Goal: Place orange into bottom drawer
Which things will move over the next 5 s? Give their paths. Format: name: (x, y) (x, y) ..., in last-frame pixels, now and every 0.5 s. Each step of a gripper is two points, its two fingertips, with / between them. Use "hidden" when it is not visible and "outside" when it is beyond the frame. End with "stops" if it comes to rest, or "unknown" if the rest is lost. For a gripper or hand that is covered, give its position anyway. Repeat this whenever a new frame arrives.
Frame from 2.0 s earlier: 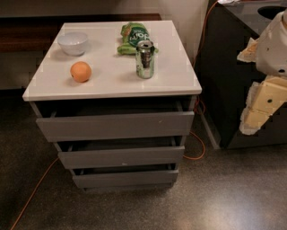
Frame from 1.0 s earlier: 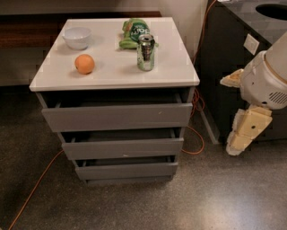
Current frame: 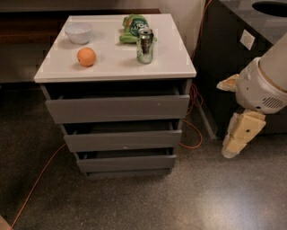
robot gripper: (218, 86)/(227, 155) (205, 104)/(212, 169) (187, 121)/(193, 181) (174, 133)/(179, 187) (165, 145)/(167, 197) (163, 149)/(164, 197) (162, 150)/(160, 190) (160, 151)/(158, 192) (160, 153)/(157, 192) (158, 155)/(155, 192) (155, 156)/(154, 191)

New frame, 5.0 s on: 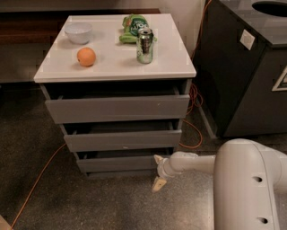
gray drawer: (126, 159) (126, 159) (126, 159) (126, 159) (126, 159) (126, 160) (126, 162) (126, 165) (126, 168) (125, 170) (125, 173)
robot gripper: (155, 156)/(154, 191) (155, 154)/(154, 188) (154, 152)/(153, 184) (153, 151)/(152, 179) (152, 152)/(151, 173) (151, 154)/(150, 167) (150, 158)/(150, 168) (151, 163)/(150, 173) (151, 168)/(151, 178) (151, 172)/(151, 182) (151, 177)/(150, 188)

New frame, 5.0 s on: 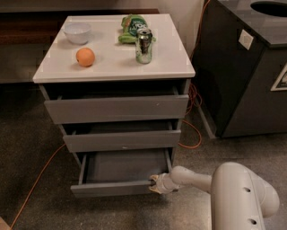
gray drawer: (125, 173) (125, 174) (125, 177) (125, 177) (125, 177) (125, 177) (125, 177) (125, 177) (125, 177) (125, 178) (125, 180)
robot gripper: (151, 177)/(150, 188) (151, 179)/(150, 189) (151, 183)/(150, 195) (151, 183)/(150, 195) (151, 184)/(150, 195) (151, 184)/(150, 195) (151, 184)/(150, 195) (151, 184)/(150, 195) (151, 184)/(150, 195) (150, 185)/(149, 196) (151, 189)/(150, 213)

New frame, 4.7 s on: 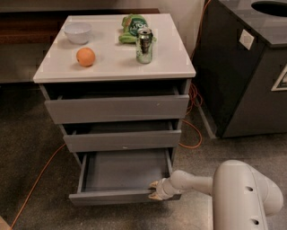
gray drawer: (125, 178) (125, 181) (126, 184) (126, 186) stops
robot gripper: (150, 185)/(149, 196) (152, 191)/(150, 221) (152, 198)/(150, 224) (152, 202)/(150, 218) (151, 204)/(150, 217) (150, 206)/(150, 217) (149, 202)/(150, 224) (146, 194)/(149, 228) (140, 183)/(144, 226) (135, 172)/(139, 223) (125, 154)/(128, 212)

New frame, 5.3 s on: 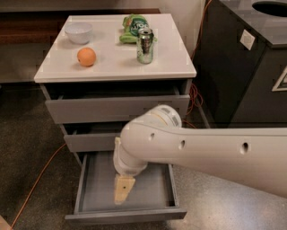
robot gripper: (117, 139)/(118, 203) (121, 135)/(122, 199) (125, 130)/(125, 196) (134, 110)/(130, 172) (136, 84)/(130, 141) (125, 64)/(115, 116) (121, 53)/(107, 102) (119, 47)/(103, 93) (117, 40)/(98, 84) (109, 34)/(93, 73) (98, 33)/(83, 66)

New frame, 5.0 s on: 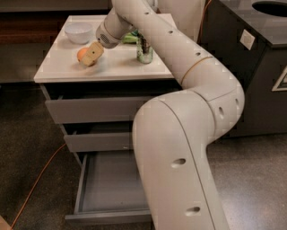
orange: (86, 57) (86, 57) (87, 56) (87, 46) (88, 54) (95, 79) (110, 106) (118, 116) (124, 118) (134, 127) (147, 144)
robot gripper: (98, 33)/(83, 66) (92, 38)/(81, 67) (88, 47)/(83, 64) (88, 38)/(83, 56) (91, 46)/(85, 67) (97, 70)/(92, 92) (112, 98)/(107, 119) (121, 108)/(116, 128) (126, 110)/(122, 130) (136, 120)/(132, 139) (149, 136)/(146, 155)

